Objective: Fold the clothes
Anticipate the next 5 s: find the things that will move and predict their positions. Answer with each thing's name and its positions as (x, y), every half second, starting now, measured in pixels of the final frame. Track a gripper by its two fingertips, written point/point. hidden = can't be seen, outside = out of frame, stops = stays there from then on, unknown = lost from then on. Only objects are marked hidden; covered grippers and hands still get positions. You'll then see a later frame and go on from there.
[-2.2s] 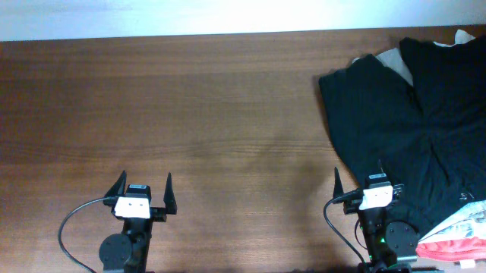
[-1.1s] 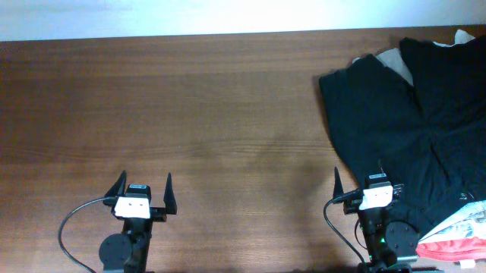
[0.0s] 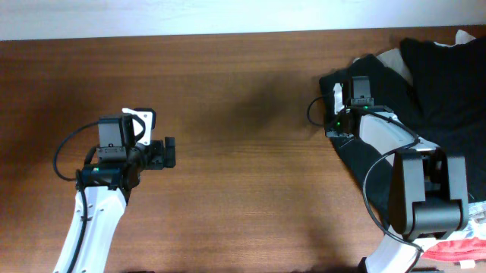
black shorts: (419, 130) (384, 118) (322, 127) (323, 124) (192, 129) (176, 130) (187, 132) (224, 133) stops
robot's left gripper: (135, 144)/(172, 145) (134, 142)/(172, 143) (219, 145)/(246, 153) (278, 165)/(278, 165) (126, 166)/(146, 142) (184, 201)/(189, 199) (183, 202)/(200, 193) (176, 191)/(186, 186) (145, 133)/(145, 133) (148, 134)/(154, 131) (186, 226)/(199, 219)
robot's right gripper: (331, 125)/(340, 125) (267, 82)/(267, 82) (330, 119)/(366, 123) (339, 121)/(375, 129) (319, 124)/(352, 127) (301, 107)/(303, 106) (289, 116)/(308, 117) (337, 151)/(337, 151) (330, 152)/(330, 152) (323, 153)/(325, 153) (336, 151)/(340, 152)

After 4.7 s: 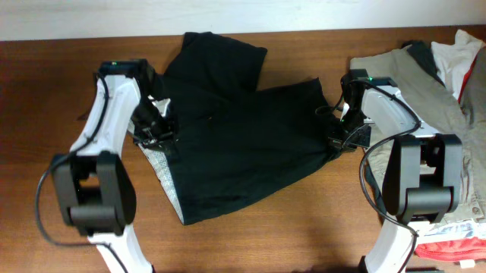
black shorts: (224, 130) (223, 130) (222, 130) (210, 124) (212, 137) (197, 146) (201, 146) (256, 145) (257, 145) (259, 143) (213, 140)
robot's left gripper: (172, 151)/(178, 149) (197, 227)/(213, 203) (199, 227)/(210, 197) (166, 195)/(166, 195) (128, 180)/(128, 180) (89, 200)/(108, 172) (93, 200)/(116, 169) (129, 162)/(156, 141) (157, 156)/(166, 150) (167, 173)/(192, 160) (142, 137)/(142, 137)
robot's right gripper: (337, 151)/(339, 152) (336, 151)/(340, 152) (336, 153)/(340, 154) (328, 140)/(329, 140) (282, 57)/(282, 57) (272, 101)/(302, 94) (270, 117)/(288, 111) (333, 123)/(361, 128) (315, 102)/(315, 102) (313, 98)/(336, 103) (248, 137)/(249, 136)

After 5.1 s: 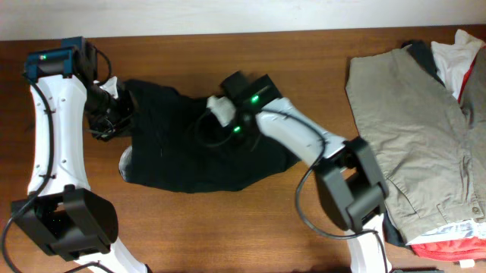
black shorts: (206, 140) (215, 127) (247, 124) (250, 126) (63, 144) stops
robot's left gripper: (141, 134)/(141, 134) (164, 106)/(164, 106) (237, 81)/(260, 76) (220, 99)/(221, 99) (16, 162)/(18, 157) (115, 107)/(146, 95) (115, 128)/(163, 129) (110, 189)/(158, 189) (110, 189)/(158, 189) (110, 189)/(158, 189) (110, 188)/(155, 185)
robot's right gripper: (225, 143)/(226, 142) (291, 121)/(292, 121) (330, 132)/(337, 132) (341, 120)/(350, 121) (341, 120)/(350, 121) (326, 113)/(359, 117) (349, 124)/(390, 122) (348, 153)/(390, 151) (332, 165)/(373, 155) (330, 171)/(370, 160) (330, 171)/(370, 160)

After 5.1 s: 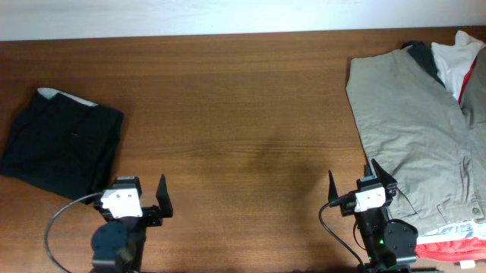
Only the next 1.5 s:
robot's left gripper: (117, 182)/(160, 179) (128, 173)/(168, 172) stops

